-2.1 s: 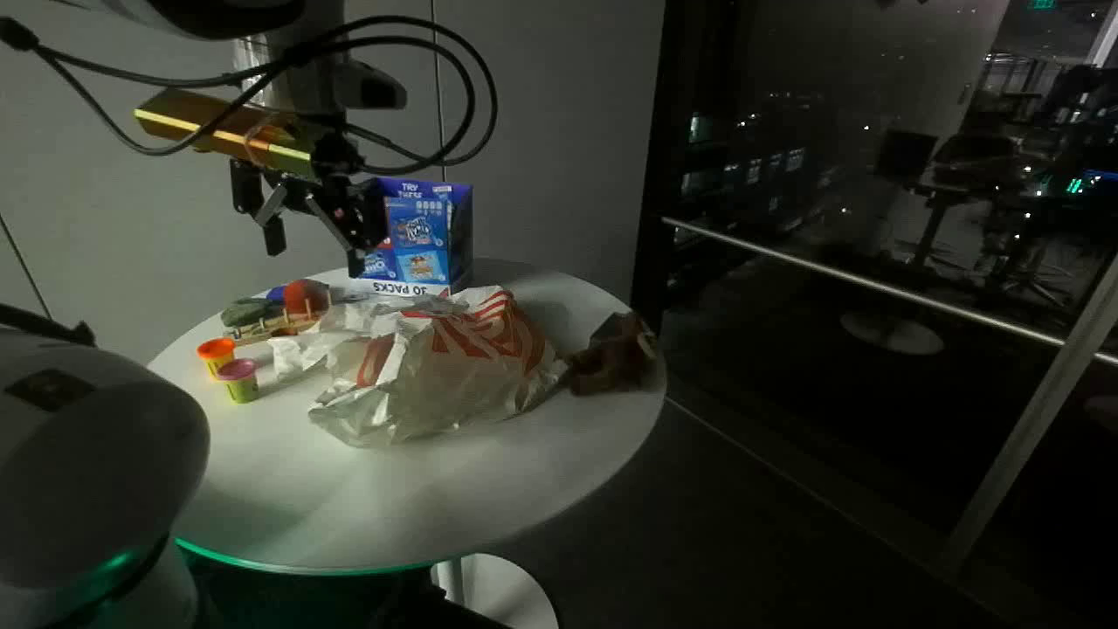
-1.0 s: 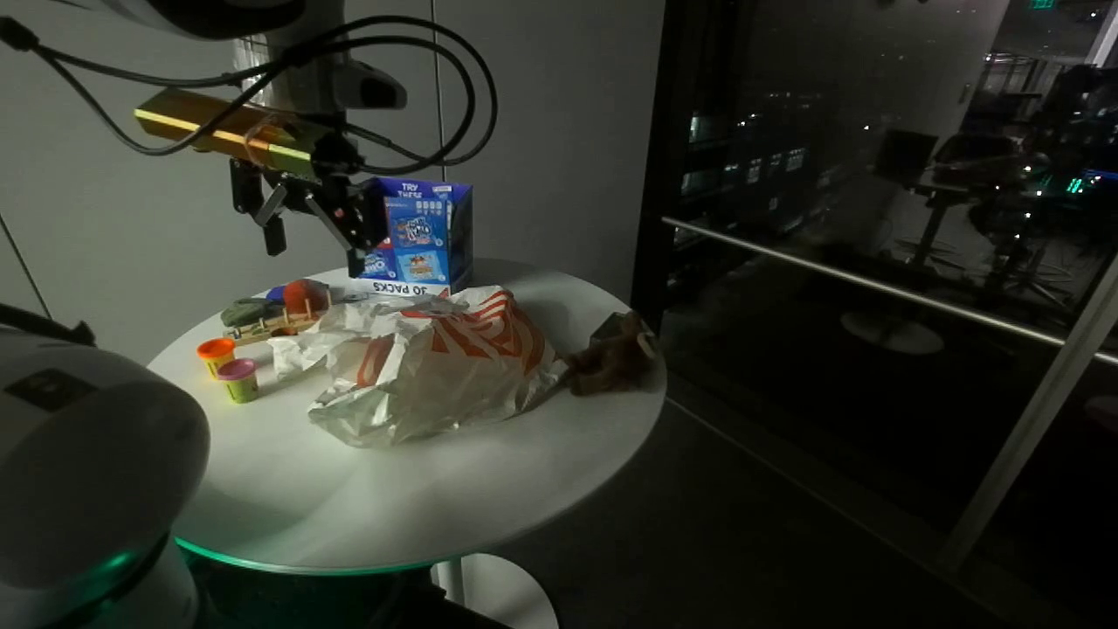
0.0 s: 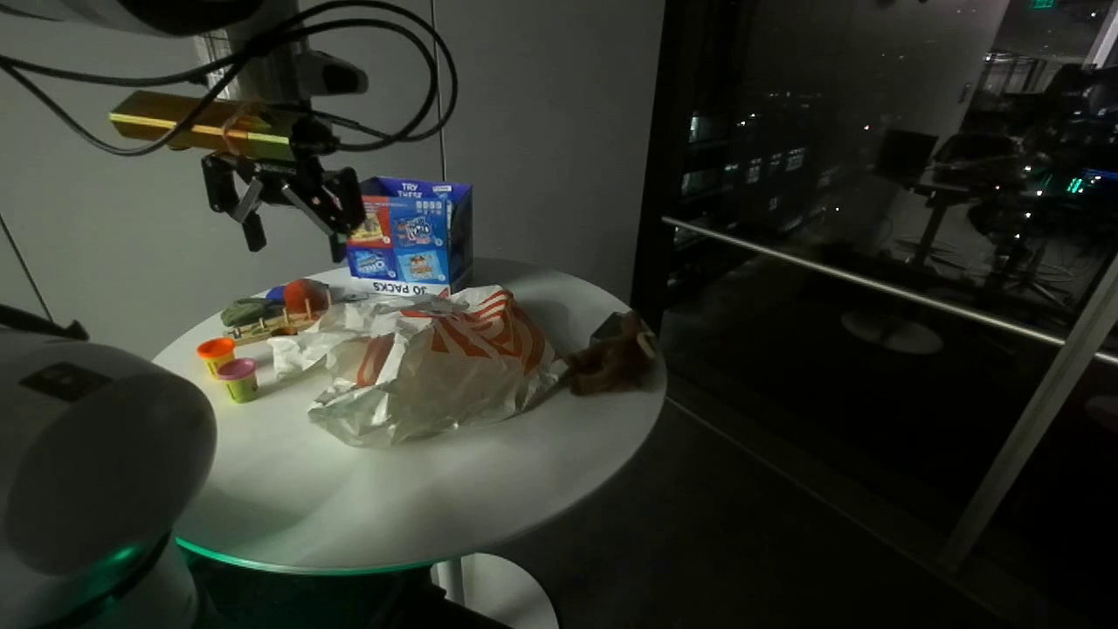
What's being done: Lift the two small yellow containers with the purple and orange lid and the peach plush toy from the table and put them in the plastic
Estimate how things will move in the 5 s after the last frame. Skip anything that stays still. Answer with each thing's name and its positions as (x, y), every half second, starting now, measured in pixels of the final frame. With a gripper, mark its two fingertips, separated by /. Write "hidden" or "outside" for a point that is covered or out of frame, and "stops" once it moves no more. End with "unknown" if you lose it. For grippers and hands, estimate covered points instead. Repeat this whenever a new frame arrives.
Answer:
small yellow container with purple lid: (239, 381) (239, 381) (239, 381) (239, 381) (239, 381) (239, 381) (248, 388) (260, 389) (256, 390) (252, 388) (267, 379)
gripper: (341, 259)/(266, 251) (283, 285)/(205, 285) (240, 352)/(158, 353) (197, 394)/(110, 408) (214, 363)/(141, 385) (279, 333)/(223, 365) (267, 366)/(207, 398) (261, 362)/(200, 391) (293, 362)/(236, 391) (271, 392)/(207, 408) (269, 377)/(230, 384)

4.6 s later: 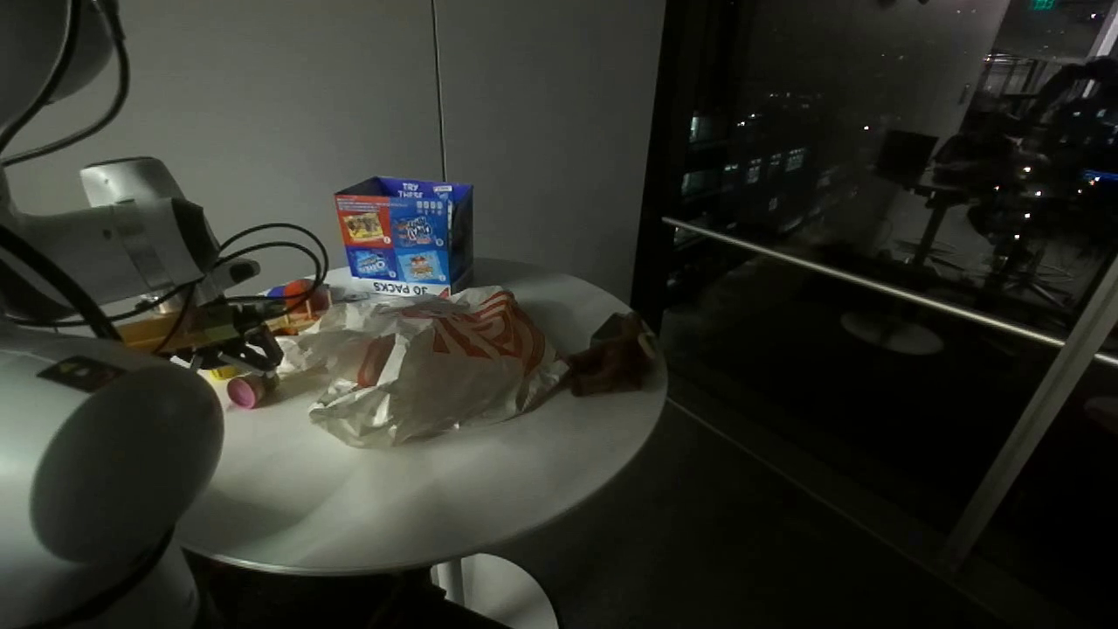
small yellow container with purple lid: (252, 388) (270, 377) (287, 362) (295, 324) (317, 318) (326, 350) (338, 367) (356, 363) hidden hidden hidden
gripper: (269, 389)/(206, 403) (272, 376)/(238, 382) (295, 365)/(263, 369) (302, 325)/(270, 326) (335, 311)/(302, 315) (331, 349)/(296, 355) (350, 361)/(316, 368) (376, 357)/(342, 365) (388, 335)/(331, 350) (312, 310)/(237, 315) (307, 307)/(231, 314)

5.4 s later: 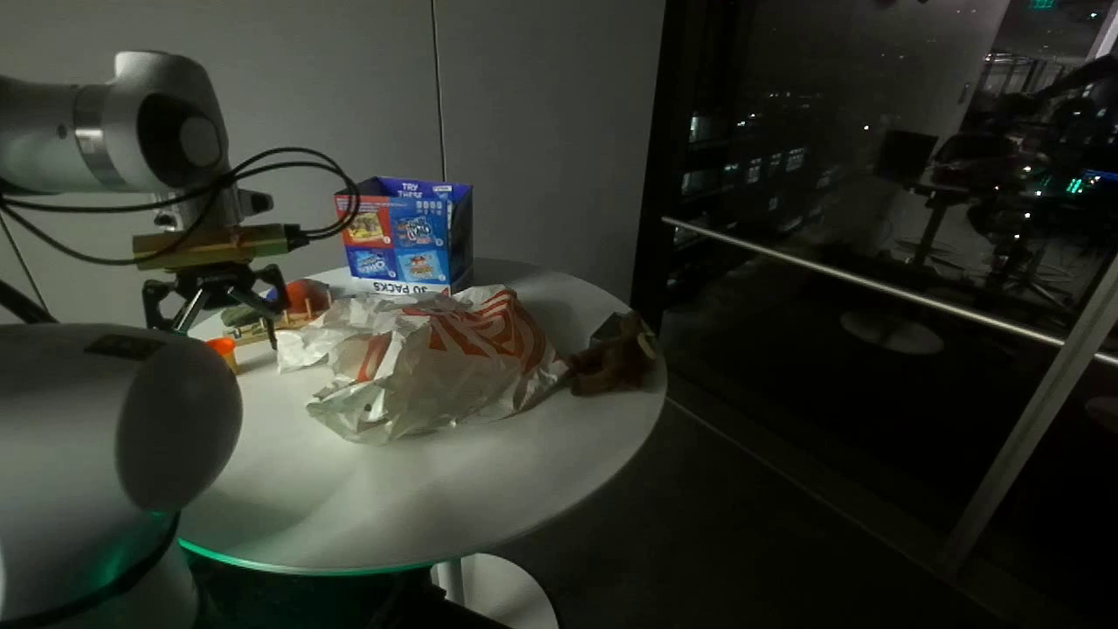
small yellow container with orange lid: (218, 358) (218, 358) (221, 357) (228, 354) (236, 361) (245, 371) (260, 372) (310, 320) (346, 303) (351, 344) (348, 374)
gripper: (272, 338)/(198, 355) (220, 336)/(154, 361) (240, 339)/(185, 363) (251, 353)/(214, 371) (233, 346)/(208, 358) (255, 315)/(227, 329) (280, 386)/(251, 404) (339, 324)/(317, 345) (375, 295)/(355, 315) (374, 346)/(352, 365) (366, 384)/(336, 412)

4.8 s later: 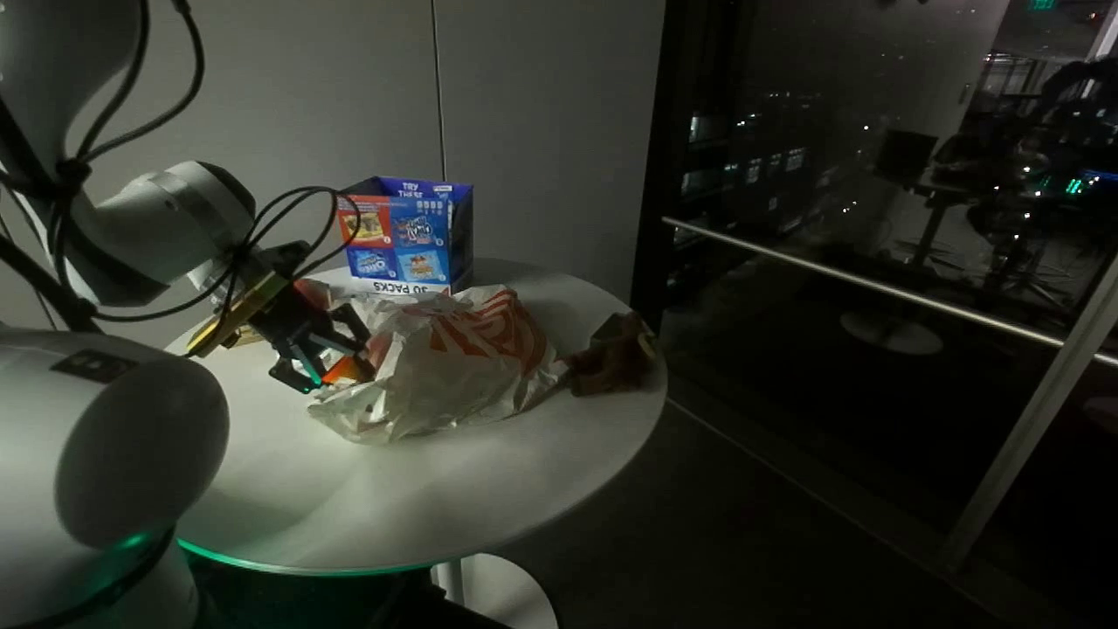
white plastic bag with orange print: (430, 362) (416, 368) (402, 374) stops
gripper: (374, 374)/(352, 394) (329, 403)/(284, 446) (351, 301)/(319, 348) (291, 274)/(249, 317) (221, 260)/(176, 304) (223, 261)/(178, 304) (248, 222)/(210, 261) (260, 221)/(219, 248) (276, 242)/(238, 268) (281, 265)/(247, 292) (293, 262)/(263, 291)

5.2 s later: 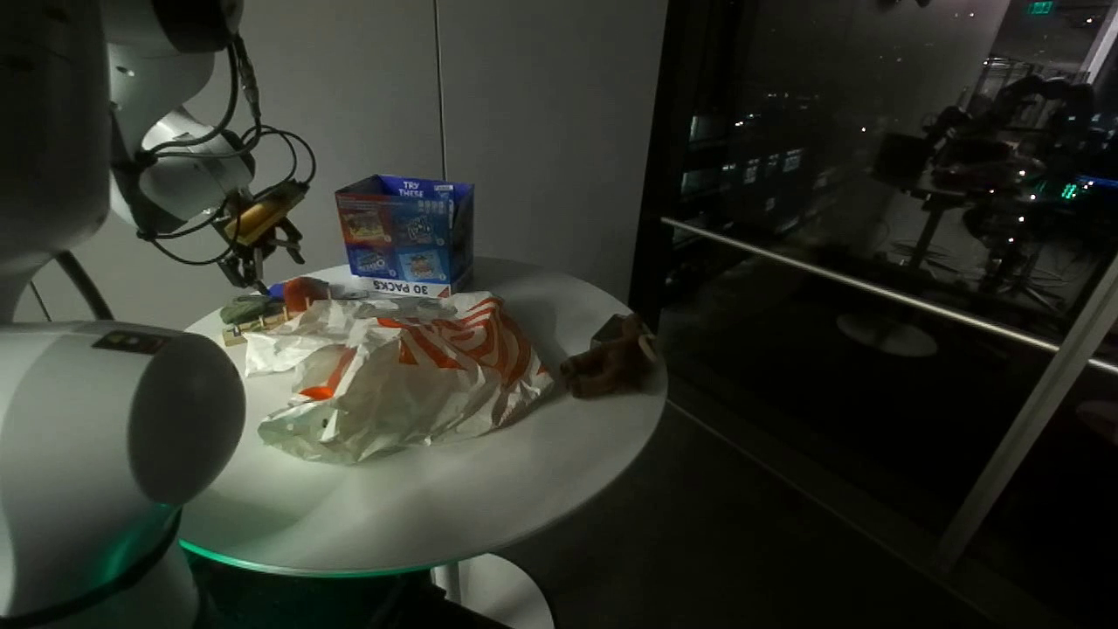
peach plush toy with green leaves: (285, 304) (285, 304) (285, 304) (288, 299) (292, 290) (300, 255) (299, 241) (287, 258) (274, 274) (278, 306) (285, 340)
gripper: (299, 263)/(269, 292) (308, 268)/(277, 297) (312, 271)/(286, 295) (311, 276)/(299, 287) (307, 274)/(304, 276) (306, 227)/(303, 229) (325, 198)/(322, 201) (318, 215)/(313, 218) (288, 237)/(283, 239) (260, 248)/(254, 250) (247, 255)/(241, 257)

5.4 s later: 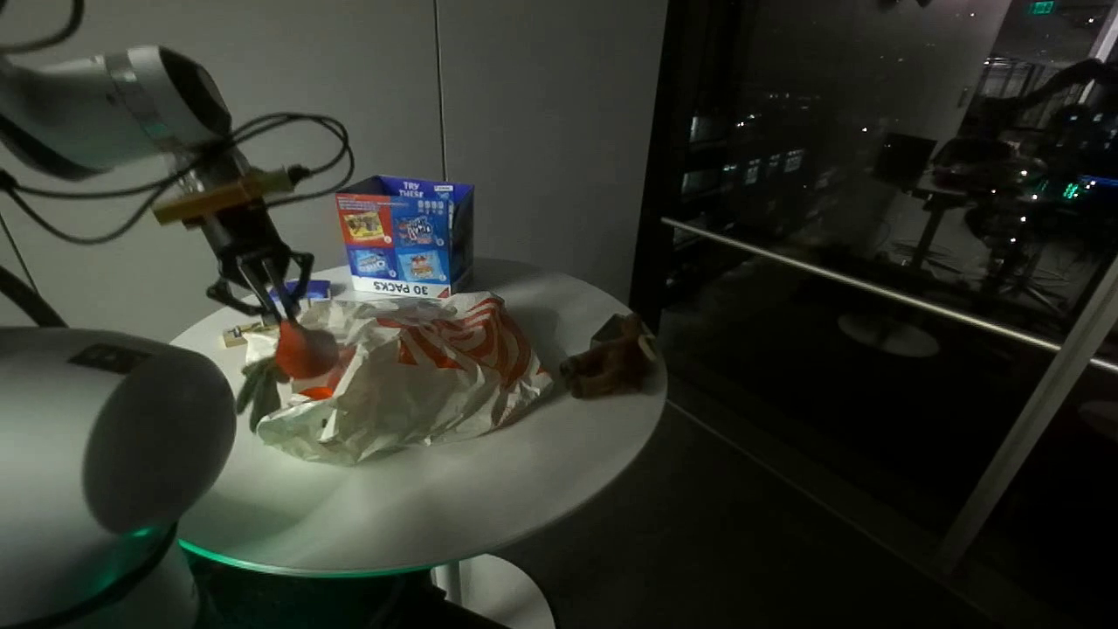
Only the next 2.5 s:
peach plush toy with green leaves: (290, 367) (322, 374) (323, 377) (313, 382) stops
gripper: (299, 329)/(293, 332) (377, 361)/(369, 369) (383, 356)/(363, 374) (358, 322)/(317, 361) (311, 256)/(271, 310) (300, 253)/(261, 309)

